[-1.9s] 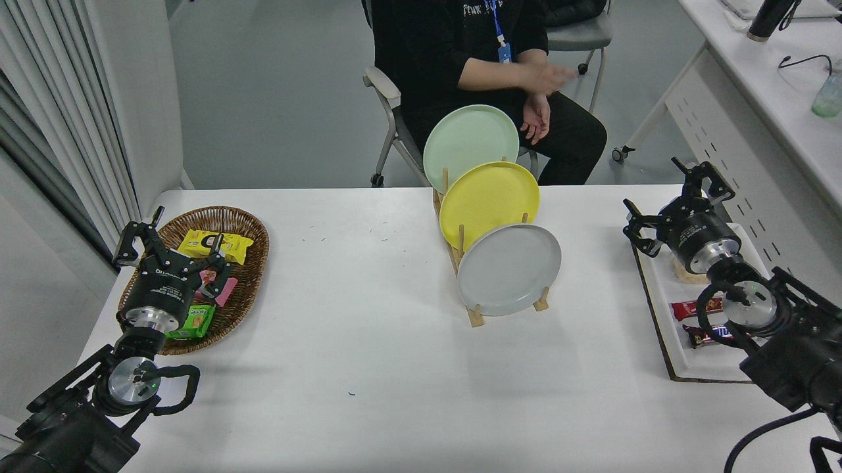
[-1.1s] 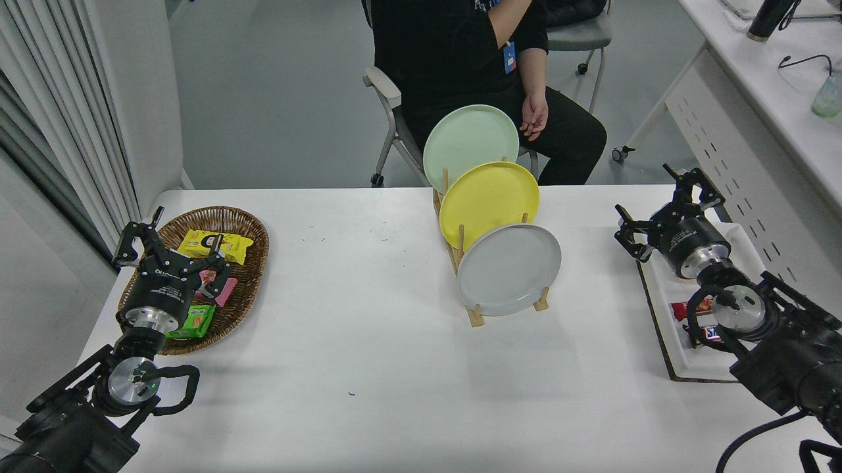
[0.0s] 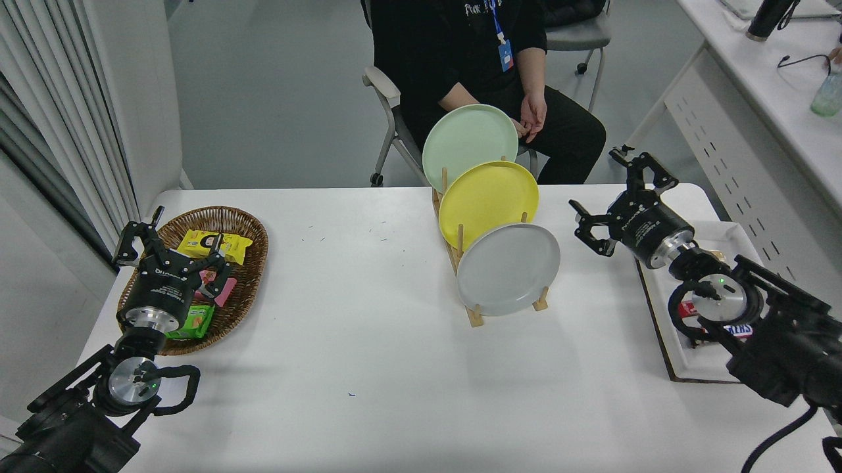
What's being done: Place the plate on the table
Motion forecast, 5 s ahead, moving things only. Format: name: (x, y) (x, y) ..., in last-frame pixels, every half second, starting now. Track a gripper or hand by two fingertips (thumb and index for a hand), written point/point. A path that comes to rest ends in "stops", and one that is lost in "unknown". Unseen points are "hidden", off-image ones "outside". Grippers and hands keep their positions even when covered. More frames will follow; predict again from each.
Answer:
human hand on the right: (520, 127)/(525, 138) (520, 127)/(524, 137) (520, 127)/(524, 137) (520, 127)/(525, 138) (520, 127)/(524, 138) (520, 127)/(524, 138) (520, 127)/(524, 138) (520, 127)/(524, 138) (528, 130)/(532, 140) (534, 150)/(537, 162) (521, 168)/(522, 181)
robot's right gripper: (619, 158)/(582, 202) (596, 198)/(565, 245) (568, 220)/(539, 265) (546, 208)/(518, 254) (541, 199)/(517, 247) (540, 199)/(523, 243) (538, 203)/(525, 235) (532, 207)/(523, 232) (526, 203)/(518, 225) (537, 207)/(529, 229) (538, 206)/(530, 226)

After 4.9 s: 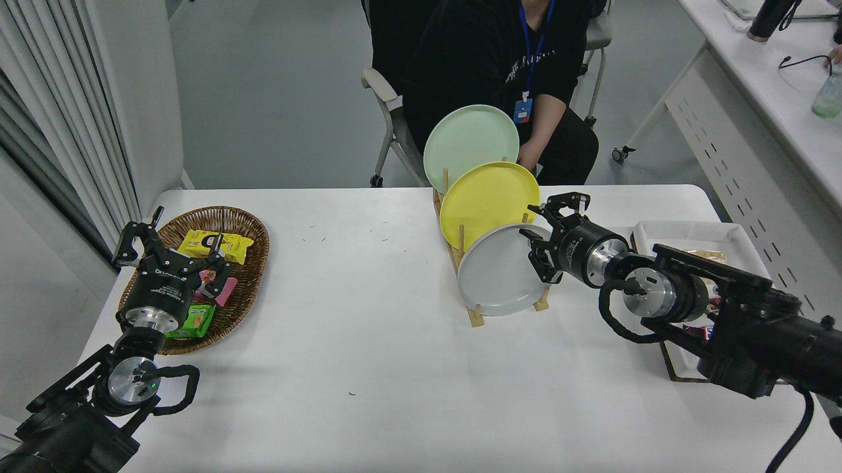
grey plate: (509, 269) (509, 269) (509, 269) (509, 269) (508, 269) (504, 268) (498, 264) (494, 260) (488, 255) (475, 243) (463, 224)
human hand on the right: (521, 168)/(522, 181) (519, 170)/(521, 182) (518, 170)/(520, 182) (518, 156)/(522, 167) (517, 133)/(522, 145) stops
robot's right gripper: (538, 205)/(530, 226) (536, 207)/(529, 225) (534, 210)/(529, 226) (532, 211)/(528, 222) (527, 215)/(524, 222) (524, 216)/(522, 221) (524, 215)/(523, 216) (524, 216)/(524, 216) (524, 211)/(524, 211) (515, 196)/(515, 196) (510, 181)/(510, 181)

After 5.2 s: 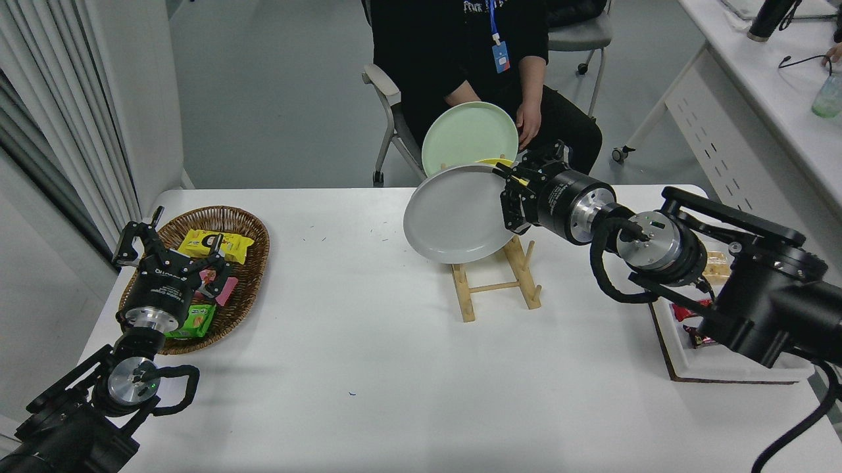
grey plate: (459, 214) (447, 205) (428, 170) (406, 185) (383, 231) (359, 262) (354, 287) (365, 319) (377, 345) (381, 366) (390, 391)
robot's right gripper: (506, 169)/(506, 169) (490, 155)/(490, 155) (476, 120)/(476, 120) (452, 128)/(452, 128) (428, 186)/(428, 186) (401, 218)/(401, 218) (409, 253)/(409, 253) (423, 288)/(423, 288) (432, 317)/(432, 317) (437, 345)/(437, 345) (448, 372)/(448, 372)

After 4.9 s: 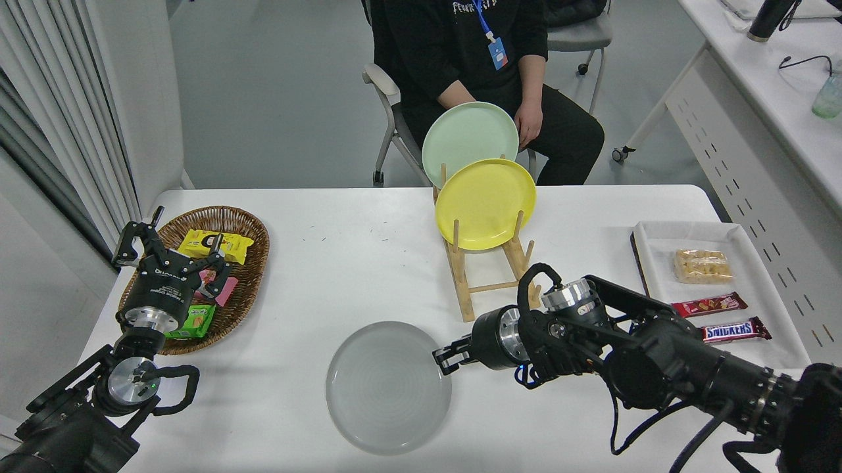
grey plate: (388, 388) (400, 407) (397, 406) (393, 407) (387, 405) stops
human hand on the left: (487, 113)/(491, 125) (487, 113)/(491, 125) (487, 113)/(491, 125) (489, 113)/(492, 125) (491, 113)/(494, 125) (495, 110)/(500, 122) (482, 115)/(484, 127) outside outside outside (501, 3)/(507, 9)
human hand on the right: (517, 130)/(520, 146) (517, 130)/(520, 146) (517, 130)/(520, 146) (517, 130)/(520, 146) (516, 131)/(519, 147) (512, 131)/(514, 145) (516, 139)/(517, 152) (520, 157)/(523, 170) (520, 159)/(525, 172) (517, 149)/(519, 163) (514, 143)/(515, 156)
robot's right gripper: (446, 368)/(446, 368) (455, 386)/(455, 386) (453, 385)/(453, 385) (447, 387)/(447, 387) (458, 377)/(444, 384) (470, 349)/(428, 366) (455, 315)/(413, 333) (457, 281)/(416, 310) (437, 209)/(401, 252) (442, 163)/(408, 215) (530, 129)/(490, 178)

